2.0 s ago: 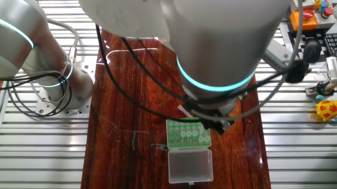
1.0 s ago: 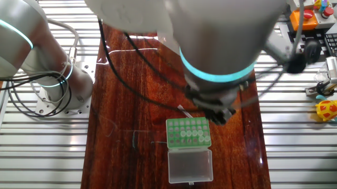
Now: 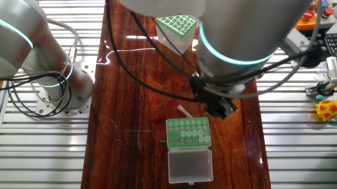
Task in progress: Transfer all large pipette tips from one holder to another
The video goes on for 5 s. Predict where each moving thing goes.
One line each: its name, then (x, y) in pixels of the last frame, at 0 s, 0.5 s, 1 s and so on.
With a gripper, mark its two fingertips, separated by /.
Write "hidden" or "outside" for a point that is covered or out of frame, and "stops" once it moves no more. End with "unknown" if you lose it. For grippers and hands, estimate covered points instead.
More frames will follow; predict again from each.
gripper: (202, 105)/(207, 110) (186, 79)/(191, 84) (181, 68)/(186, 72) (173, 42)/(181, 49) (170, 28)/(175, 33) (168, 13)/(174, 19) (167, 8)/(174, 16) (164, 8)/(170, 14) (160, 8)/(167, 15) (158, 7)/(165, 14) (159, 10)/(164, 16)

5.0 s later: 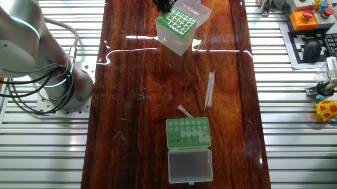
large clear pipette tip: (165, 21) (165, 21) (165, 17) (163, 12) (160, 7) (160, 5) (160, 3) (161, 2) (162, 3) (166, 7) (178, 22)
gripper: (160, 12)/(163, 15) (163, 11)/(165, 13) (162, 5)/(163, 7) outside/(161, 2) outside outside outside outside outside (171, 0)/(173, 2) (181, 11)/(183, 13)

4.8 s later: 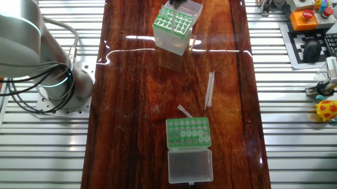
large clear pipette tip: (174, 18) (183, 27) (188, 49) (193, 70) (196, 82) (200, 88) (209, 101) (217, 113) (218, 117) (218, 118) (216, 119)
gripper: (176, 8)/(179, 10) (182, 18)/(185, 20) (191, 46)/(194, 48) (192, 51)/(195, 53) (200, 73)/(203, 76) (201, 79)/(204, 82) (221, 106)/(225, 109) (219, 106)/(222, 109) (219, 109)/(222, 112) (218, 111)/(221, 114) (215, 113)/(218, 116)

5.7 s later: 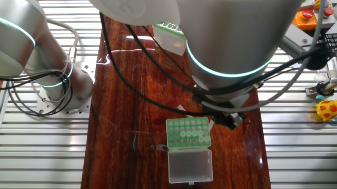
large clear pipette tip: (213, 121) (208, 125) (210, 129) (207, 131) stops
large clear pipette tip: (193, 118) (193, 118) (193, 118) hidden (204, 111) stops
gripper: (212, 115)/(215, 118) (208, 116)/(211, 119) (213, 118)/(215, 121) (213, 119)/(216, 121) (211, 115)/(219, 123) (212, 108)/(224, 120) (214, 111)/(220, 118) (207, 92)/(213, 97) (193, 66)/(197, 71) (189, 53)/(193, 58) (178, 27)/(184, 34)

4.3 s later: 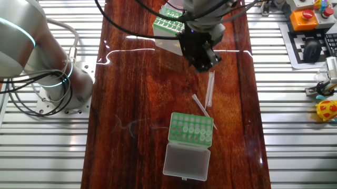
gripper: (191, 63)/(196, 68) (181, 36)/(188, 44) (179, 24)/(182, 28) (170, 8)/(174, 12) (168, 6)/(172, 10) (171, 8)/(174, 12) (170, 9)/(172, 14) (171, 9)/(171, 14) (172, 10)/(172, 15) (171, 12)/(171, 17) (171, 13)/(170, 17)

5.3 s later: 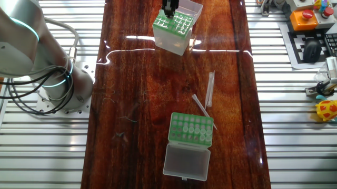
large clear pipette tip: (164, 19) (163, 20) (163, 19) (163, 19) (163, 19) (163, 19) (164, 19) (166, 18) (166, 13) (165, 11) (164, 9)
gripper: (171, 13)/(170, 17) (169, 14)/(167, 18) (168, 12)/(167, 17) (169, 11)/(167, 15) (167, 12)/(166, 16) (166, 14)/(166, 16) (167, 13)/(167, 15) (169, 6)/(169, 8) outside outside outside

